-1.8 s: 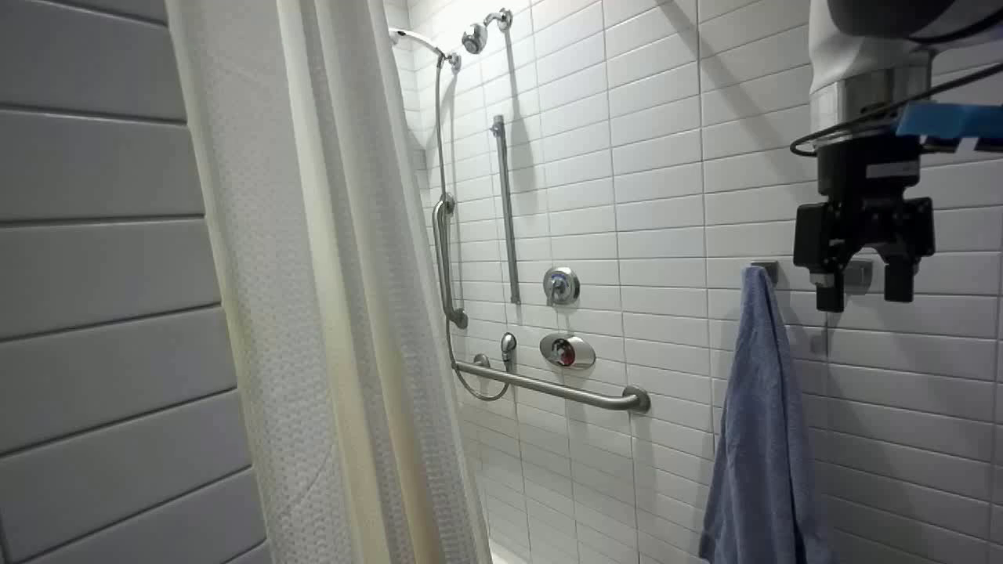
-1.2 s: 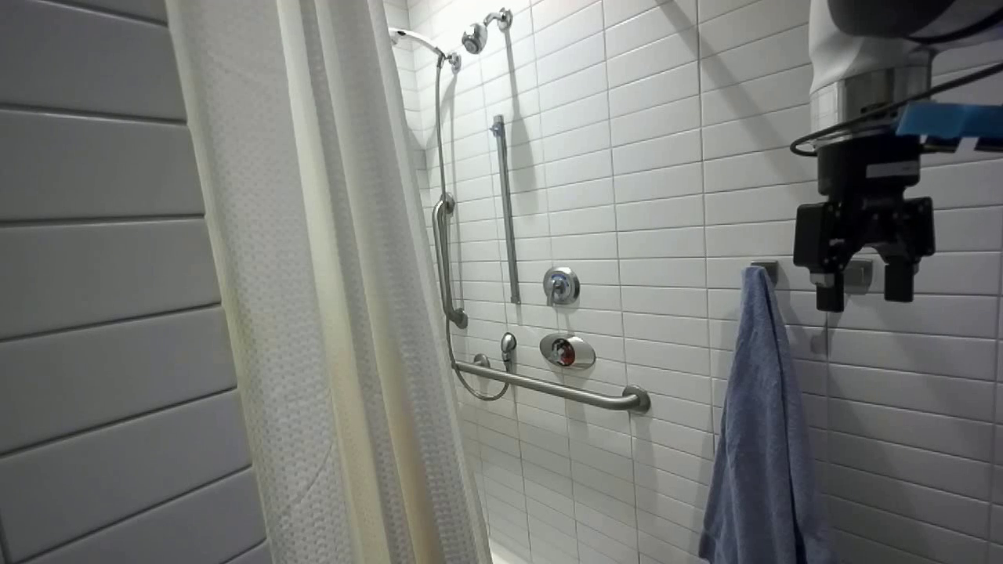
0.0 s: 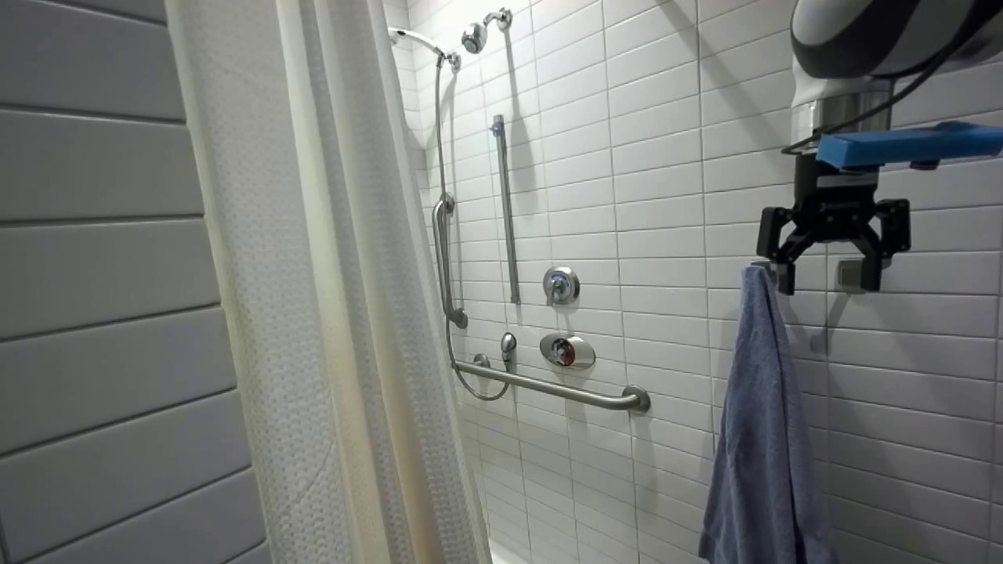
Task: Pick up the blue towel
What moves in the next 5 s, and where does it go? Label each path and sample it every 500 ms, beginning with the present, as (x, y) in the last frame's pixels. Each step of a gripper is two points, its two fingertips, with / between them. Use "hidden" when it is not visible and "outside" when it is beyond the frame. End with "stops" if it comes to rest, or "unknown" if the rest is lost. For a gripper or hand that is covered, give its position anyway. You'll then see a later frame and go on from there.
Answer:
gripper: (866, 294)/(789, 298) (846, 245)/(770, 247) (835, 205)/(759, 204) (828, 211)/(753, 209) (837, 238)/(762, 236) stops

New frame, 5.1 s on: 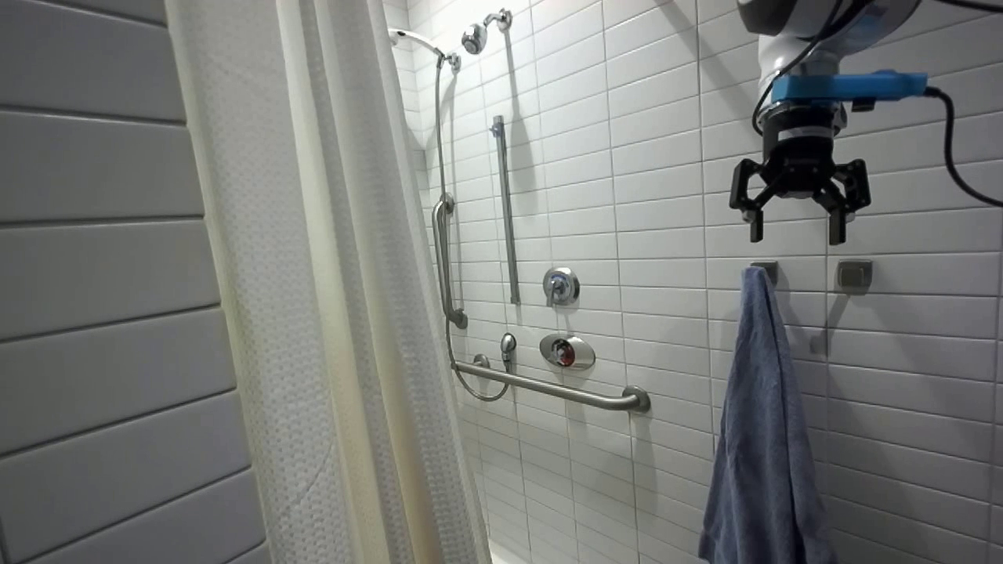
gripper: (834, 249)/(760, 246) (799, 322)/(731, 323) (745, 338)/(686, 338) (728, 315)/(679, 315) (750, 323)/(711, 326) (779, 310)/(747, 310) (775, 287)/(743, 283) (777, 278)/(747, 276) (775, 275)/(755, 276) (722, 228)/(721, 228) (730, 252)/(709, 255)

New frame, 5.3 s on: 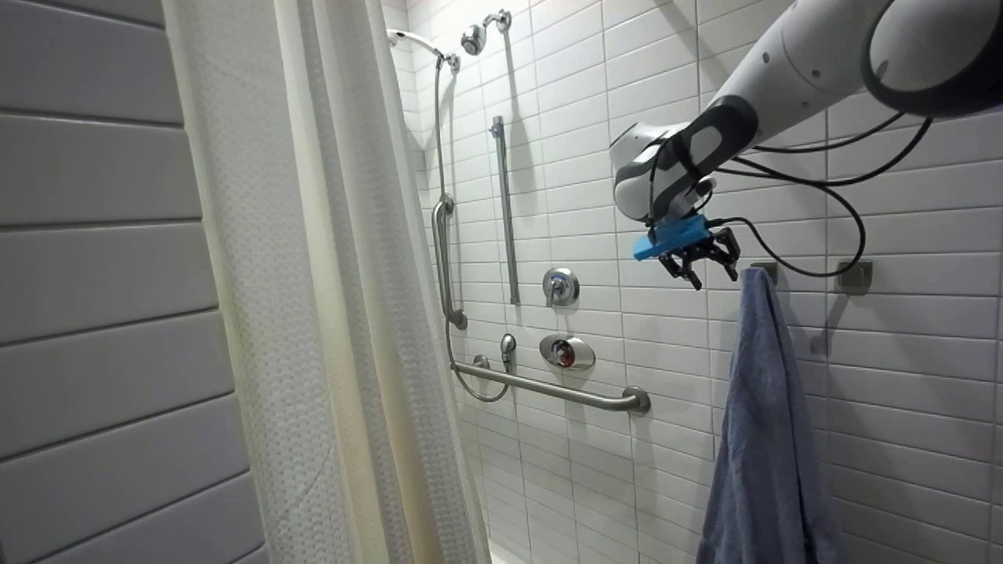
gripper: (735, 278)/(703, 286) (721, 310)/(681, 324) (744, 329)/(705, 339) (757, 331)/(720, 339) (764, 335)/(729, 344) (750, 342)/(714, 350) (737, 333)/(696, 342) (731, 318)/(696, 318) (743, 325)/(712, 323) (767, 334)/(740, 331) (765, 337)/(755, 337)

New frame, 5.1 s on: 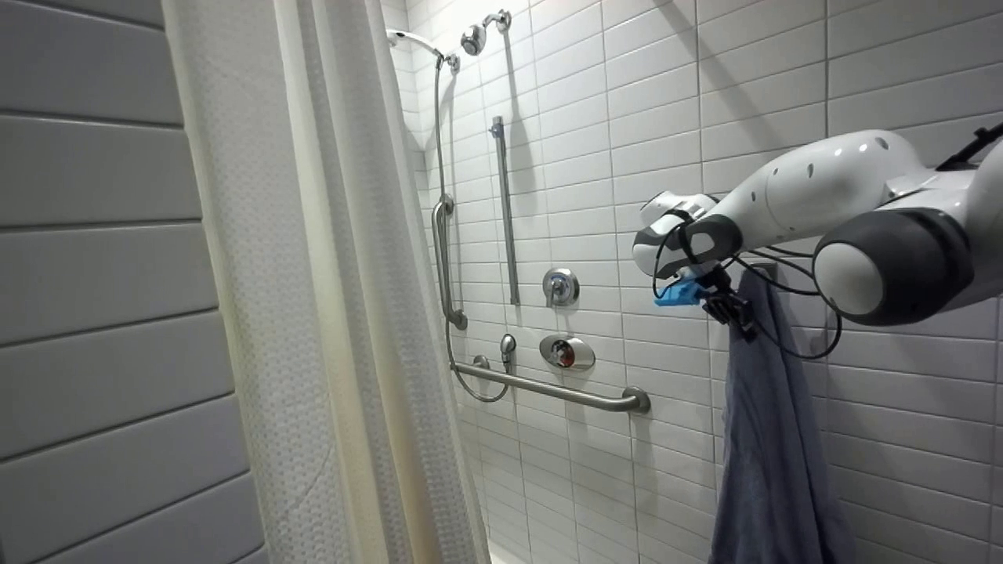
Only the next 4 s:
blue towel: (774, 445) (739, 441) (736, 430) (703, 392) (710, 335) (736, 339) (720, 377) (759, 381) (782, 384)
gripper: (754, 338)/(749, 337) (738, 336)/(736, 336) (726, 326)/(724, 326) (695, 261)/(693, 261) (704, 186)/(702, 186) (712, 137)/(709, 138) (672, 170)/(670, 171) (724, 170)/(721, 171) (731, 164)/(728, 164)

